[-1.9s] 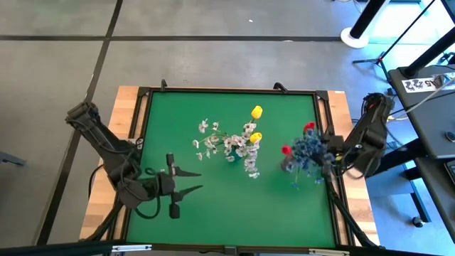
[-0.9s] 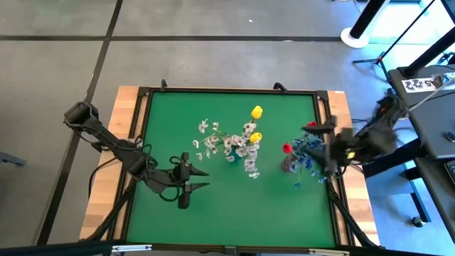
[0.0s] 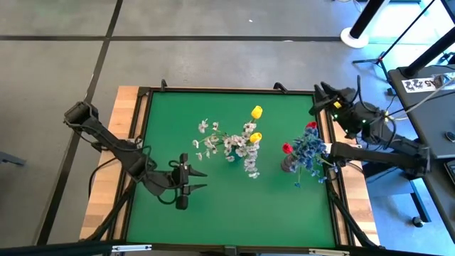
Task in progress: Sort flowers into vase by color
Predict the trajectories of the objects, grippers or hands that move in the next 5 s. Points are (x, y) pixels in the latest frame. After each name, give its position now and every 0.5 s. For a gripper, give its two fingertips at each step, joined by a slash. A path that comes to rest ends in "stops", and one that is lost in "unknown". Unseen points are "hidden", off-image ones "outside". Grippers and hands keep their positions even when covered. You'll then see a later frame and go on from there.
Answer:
red tulip: (306, 134) (306, 134) (307, 141) (307, 136) (311, 139) (315, 143) (318, 147) stops
bunch of blue flowers: (308, 153) (308, 153) (308, 159) (308, 154) (305, 157) (302, 160) stops
robot's left gripper: (207, 177)/(207, 185) (208, 176)/(208, 184) (208, 178)/(208, 186) (209, 181)/(208, 190) (209, 182)/(208, 190) (209, 182)/(208, 190) (208, 183)/(207, 191) (206, 173)/(205, 180) (189, 154)/(189, 154) (183, 145)/(183, 145) (181, 140)/(181, 140)
robot's right gripper: (314, 84)/(320, 82) (304, 103)/(304, 103) (294, 120)/(294, 120) (295, 123)/(295, 123) (291, 132)/(291, 132) (287, 144)/(287, 144) (286, 147)/(286, 147) stops

